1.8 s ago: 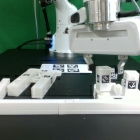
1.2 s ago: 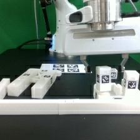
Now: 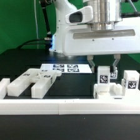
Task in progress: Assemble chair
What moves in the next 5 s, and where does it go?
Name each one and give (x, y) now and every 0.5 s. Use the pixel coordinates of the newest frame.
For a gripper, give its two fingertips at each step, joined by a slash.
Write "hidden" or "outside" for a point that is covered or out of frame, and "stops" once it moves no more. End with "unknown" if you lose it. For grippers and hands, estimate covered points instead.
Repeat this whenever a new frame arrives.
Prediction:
gripper: (98, 72)/(110, 72) (99, 73)/(109, 74) (100, 72)/(106, 74) (101, 72)/(107, 75) (96, 71)/(113, 75) (93, 73)/(118, 74) (92, 74)/(118, 73) (97, 74)/(112, 74) (99, 74)/(110, 74) (99, 74)/(110, 74) (102, 73)/(109, 75)

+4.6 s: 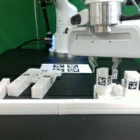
gripper: (100, 74)/(110, 75) (102, 73)/(109, 75) (102, 73)/(109, 76) (97, 72)/(117, 75) (92, 74)/(118, 74) (91, 75)/(117, 74) (98, 75)/(110, 74) (99, 74)/(110, 75) (102, 73)/(110, 75) (104, 74)/(109, 76) (98, 73)/(116, 76)

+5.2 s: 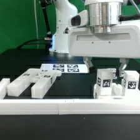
gripper: (94, 74)/(117, 76) (91, 76)/(117, 76) (91, 77)/(116, 76) (97, 77)/(109, 76) (98, 76)/(109, 77) (100, 76)/(108, 78) (103, 76)/(107, 78) (95, 75)/(113, 79) (90, 77)/(116, 79) (88, 78)/(114, 77) (95, 78)/(107, 78)

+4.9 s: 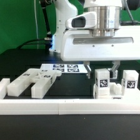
gripper: (92, 78)/(110, 78) (95, 78)/(106, 78) (98, 77)/(107, 79) (101, 77)/(106, 79) (102, 77)/(106, 79) (97, 75)/(115, 80) (92, 76)/(117, 78) (90, 78)/(116, 78) (97, 78)/(109, 78) (98, 78)/(108, 79) (101, 77)/(107, 79)

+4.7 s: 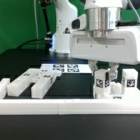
white chair leg: (102, 83) (103, 83) (101, 83) (99, 83) (98, 83) stops
white chair leg: (130, 82) (130, 82) (128, 83) (126, 84) (125, 85) stops
white chair seat: (116, 92) (115, 93) (113, 94) (112, 94) (110, 94) stops
gripper: (98, 77)/(108, 79) (101, 77)/(106, 79) (101, 77)/(102, 79) (102, 77)/(100, 79) (100, 77)/(97, 79) (101, 71)/(100, 77) (99, 69)/(105, 74) (99, 67)/(109, 73) (95, 67)/(110, 71) (88, 68)/(112, 70) (88, 69)/(113, 70)

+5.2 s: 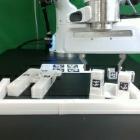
white chair leg: (97, 82) (97, 82) (97, 82) (97, 82) (97, 82) (97, 82) (97, 82) (94, 81) (90, 80) (86, 69) (83, 66)
white chair leg: (124, 85) (124, 85) (124, 85) (124, 85) (124, 85) (124, 85) (124, 85) (121, 83) (116, 80) (113, 69) (110, 65)
white chair seat: (110, 94) (110, 94) (110, 94) (110, 94) (110, 94) (110, 94) (110, 94) (107, 93) (103, 92) (100, 83) (98, 79)
gripper: (90, 70)/(115, 71) (88, 72)/(113, 72) (86, 71)/(112, 71) (84, 75)/(107, 76) (88, 85)/(111, 87) (87, 87)/(110, 88) (87, 86)/(109, 88) (94, 87)/(102, 87) (97, 87)/(99, 87) (95, 78)/(97, 78) (94, 70)/(95, 70)

